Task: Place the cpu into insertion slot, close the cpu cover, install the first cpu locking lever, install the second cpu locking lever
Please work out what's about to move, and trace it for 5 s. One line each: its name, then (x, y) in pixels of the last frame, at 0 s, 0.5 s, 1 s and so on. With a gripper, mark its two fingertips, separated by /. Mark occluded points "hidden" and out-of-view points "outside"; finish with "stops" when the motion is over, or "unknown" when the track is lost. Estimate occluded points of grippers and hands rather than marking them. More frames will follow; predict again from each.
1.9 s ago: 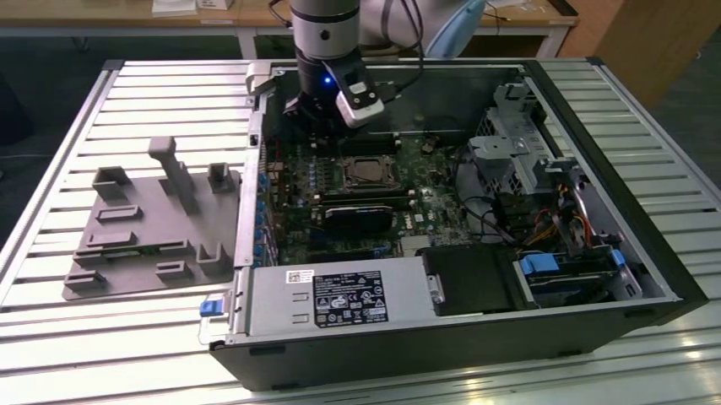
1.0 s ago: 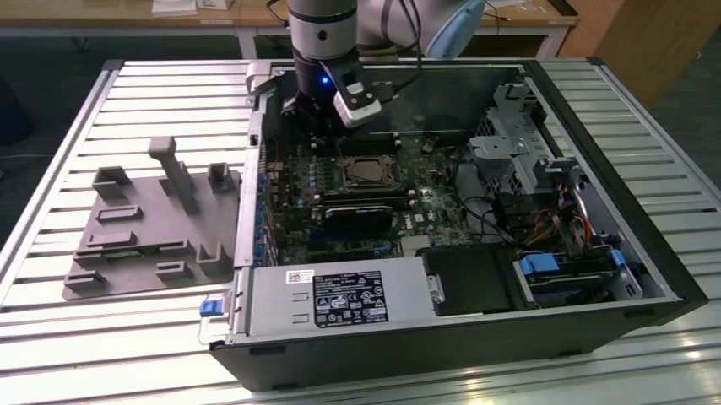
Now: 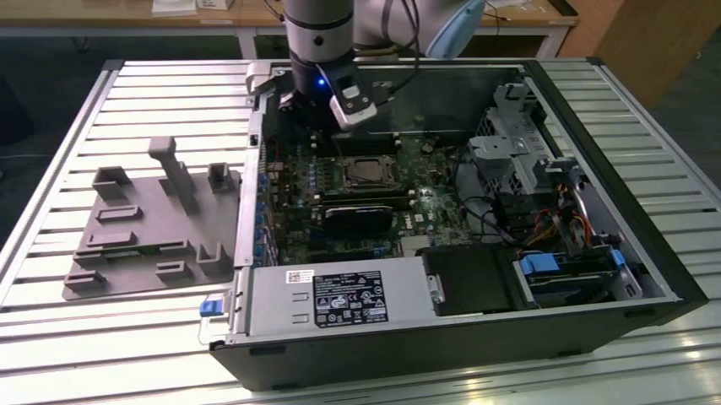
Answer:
metal CPU locking lever: (339, 146) (339, 146) (339, 146) (339, 146) (339, 145) (343, 146) (350, 147) (357, 149) stops
gripper: (330, 150)/(330, 150) (328, 146)/(328, 146) (327, 142)/(327, 142) (326, 141)/(326, 141) (328, 140)/(328, 140) (334, 140)/(334, 140) (343, 140)/(343, 140) (347, 140)/(347, 140) (349, 141)/(349, 141) stops

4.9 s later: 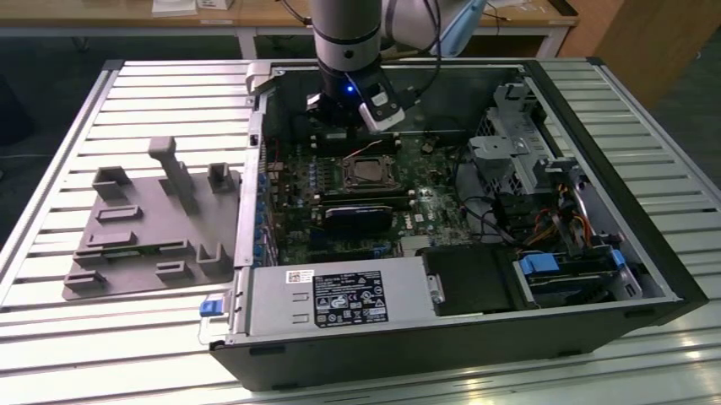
gripper: (353, 143)/(353, 143) (353, 143)/(353, 143) (359, 143)/(358, 143) (362, 143)/(362, 143) (363, 145)/(363, 145) (365, 147)/(365, 147) stops

